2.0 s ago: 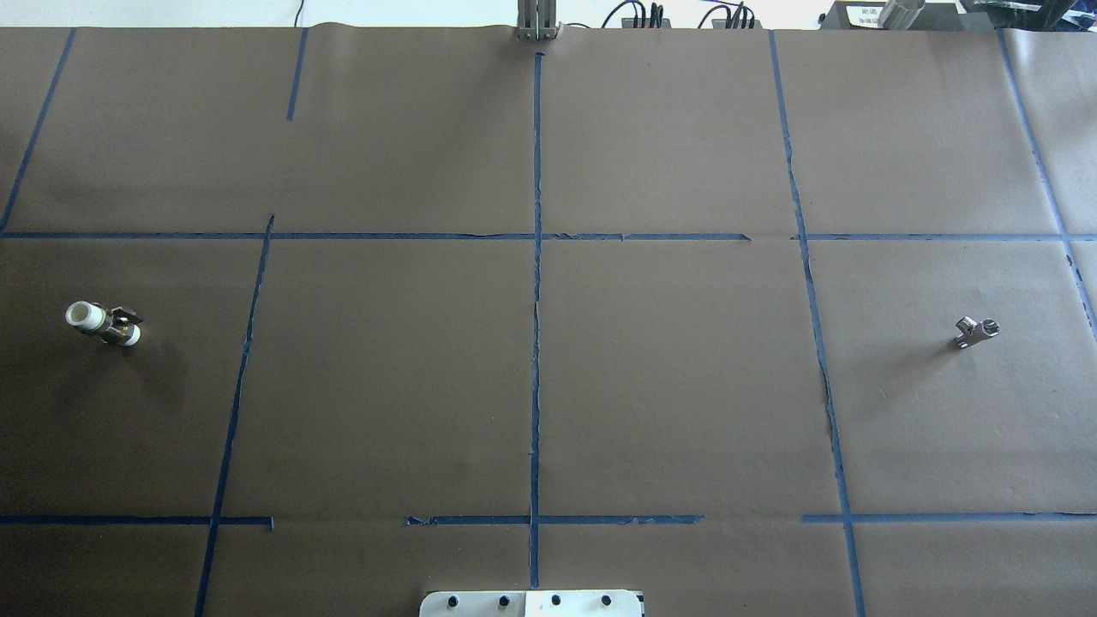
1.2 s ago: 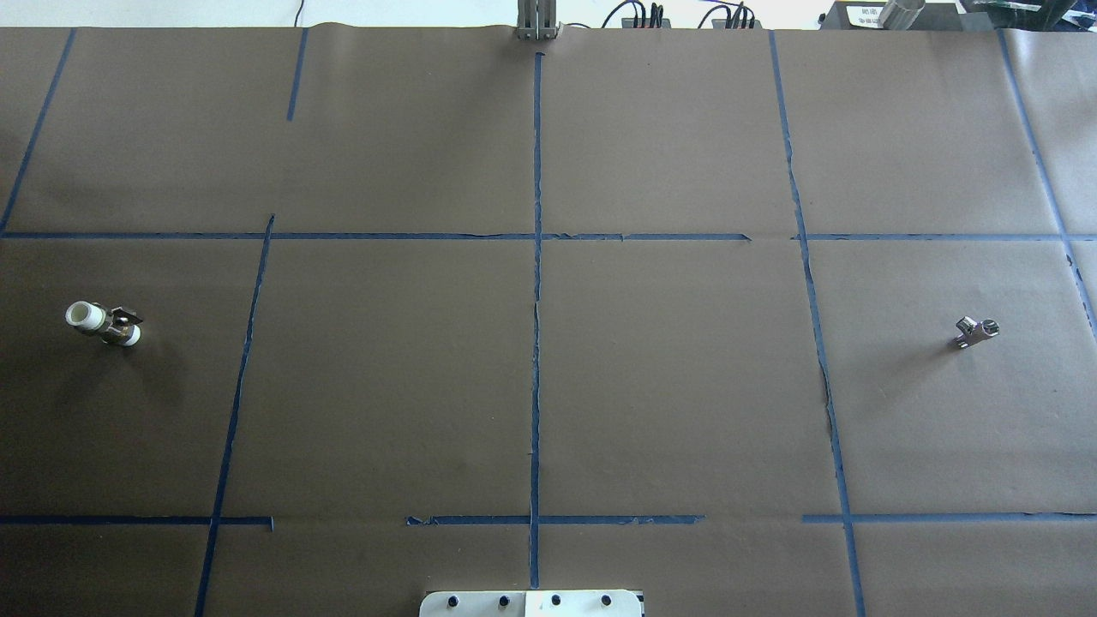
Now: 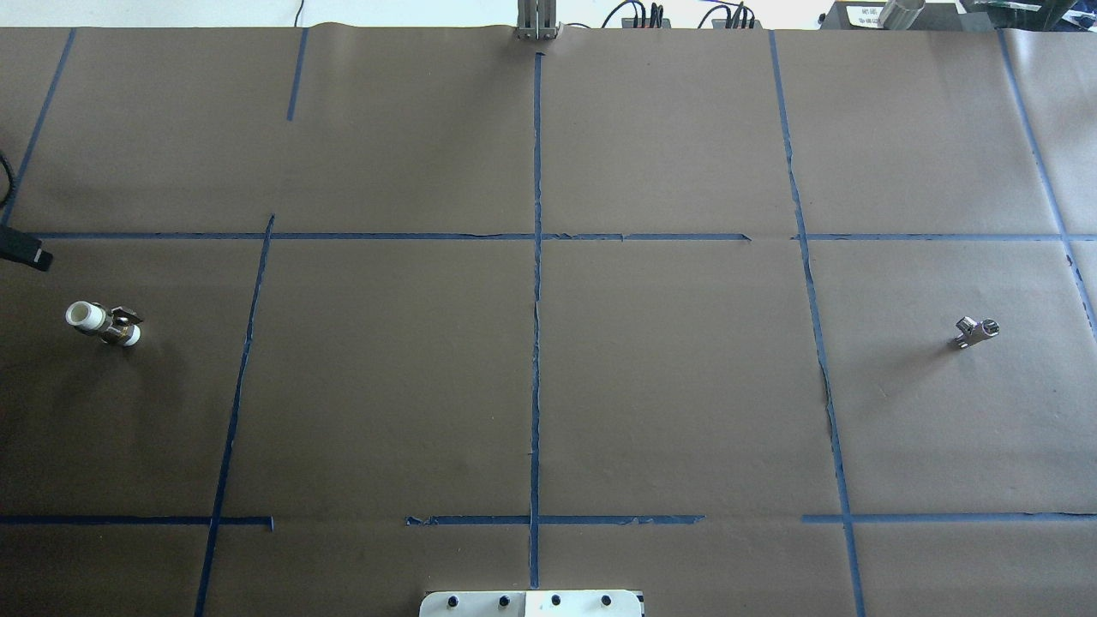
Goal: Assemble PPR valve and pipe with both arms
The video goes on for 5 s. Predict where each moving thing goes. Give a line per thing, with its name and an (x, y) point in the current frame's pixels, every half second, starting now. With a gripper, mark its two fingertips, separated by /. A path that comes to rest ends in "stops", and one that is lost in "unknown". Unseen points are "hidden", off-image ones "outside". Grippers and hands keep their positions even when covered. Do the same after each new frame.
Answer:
white PPR valve with metal handle: (105, 324) (105, 324) (105, 324) (105, 324) (111, 316) (168, 285) (328, 308) (467, 317) (526, 320) (535, 328) (537, 329)
robot's left gripper: outside/(40, 257) (48, 299)/(112, 308) (49, 310)/(114, 318) (51, 312)/(111, 319) (77, 309)/(102, 312) (122, 276)/(151, 277) (303, 307)/(332, 302) (467, 311)/(492, 301) (517, 317)/(540, 307) (522, 324)/(545, 315) (522, 329)/(546, 320)

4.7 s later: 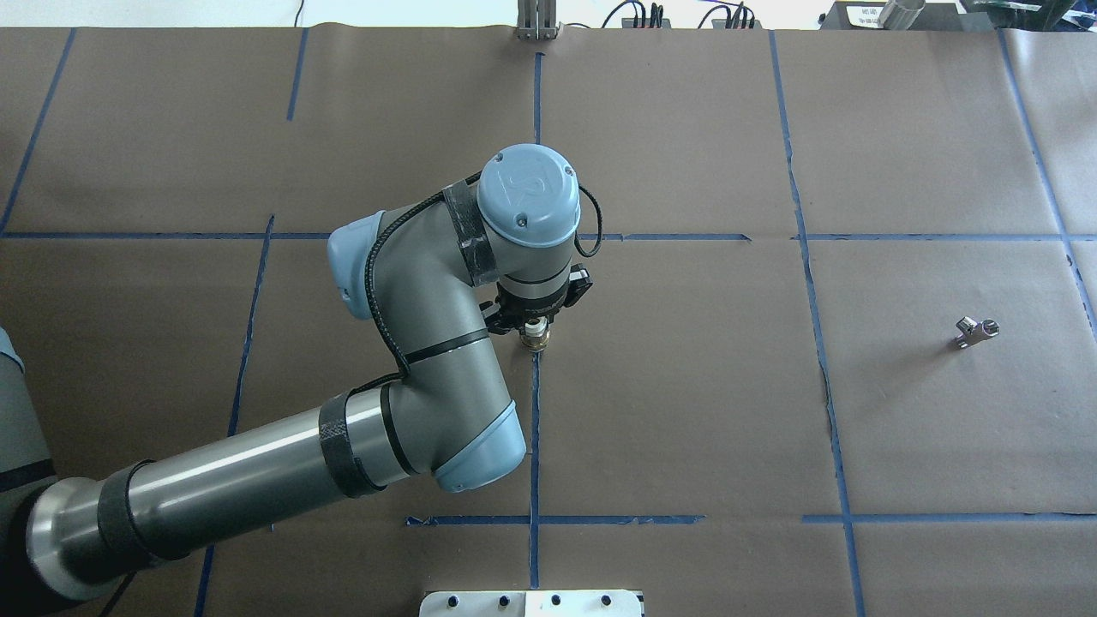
robot's left gripper: (522, 328)/(545, 319) (522, 329)/(548, 320) (492, 316)/(560, 302) (375, 292)/(446, 300) (133, 235)/(201, 258) outside outside stops
robot's right gripper: outside outside outside outside outside outside (1027, 257)/(1092, 250) (961, 293)/(1023, 285) (960, 318)/(1013, 308) (957, 330)/(1006, 320) (965, 326)/(983, 322)

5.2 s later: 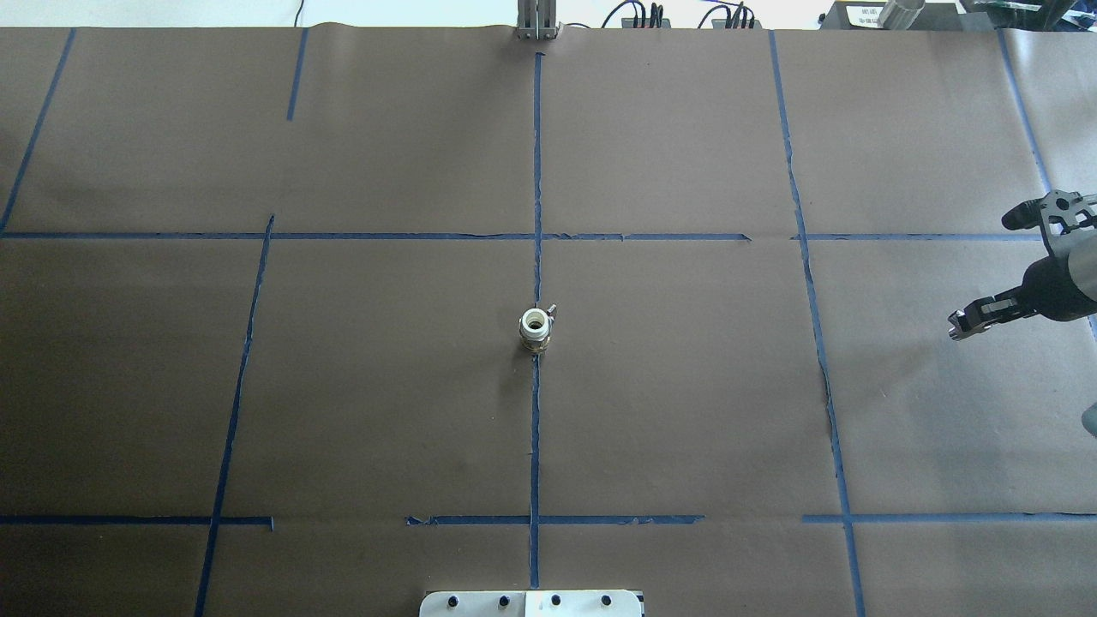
small chrome pipe fitting: (968, 324) (928, 294) (784, 298) (638, 303) (571, 305) (555, 306) (538, 307) stops
robot's right gripper: (954, 318)/(972, 314) (865, 265)/(885, 263) (704, 256)/(727, 257) (595, 280)/(618, 281) (538, 304)/(561, 303) (518, 297)/(541, 297) (523, 298)/(546, 299) (523, 303)/(546, 303) (524, 306)/(547, 306) (524, 309)/(547, 309) (508, 308)/(563, 309)

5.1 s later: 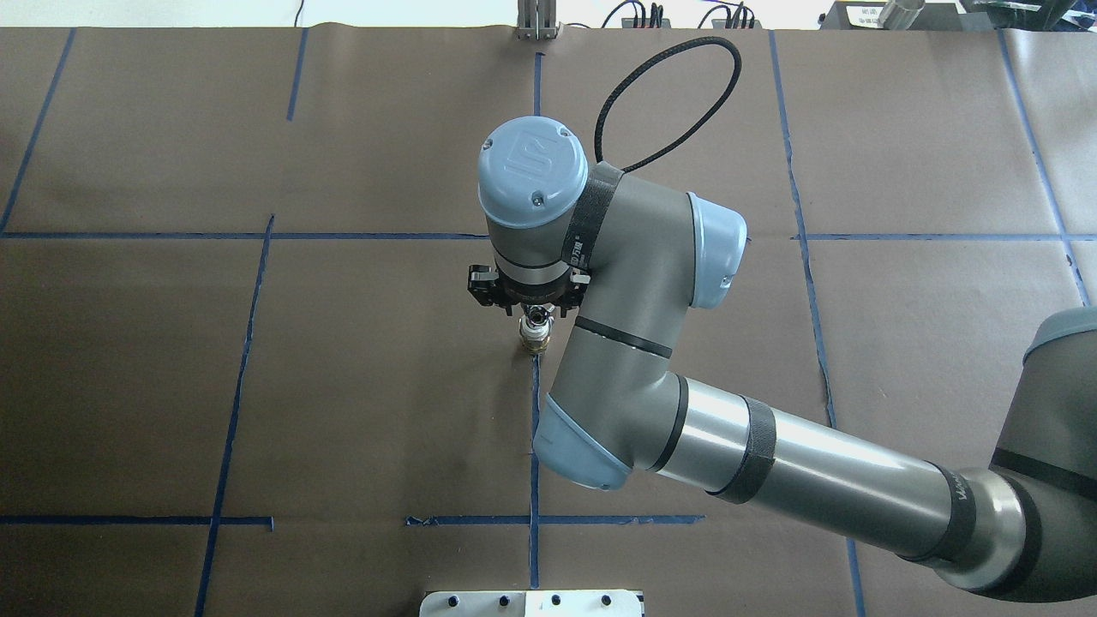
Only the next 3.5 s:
robot's right gripper: (505, 307)/(565, 308) (516, 271)/(588, 271) (644, 171)/(714, 166) (864, 136)/(925, 117) (1079, 207)/outside outside outside outside

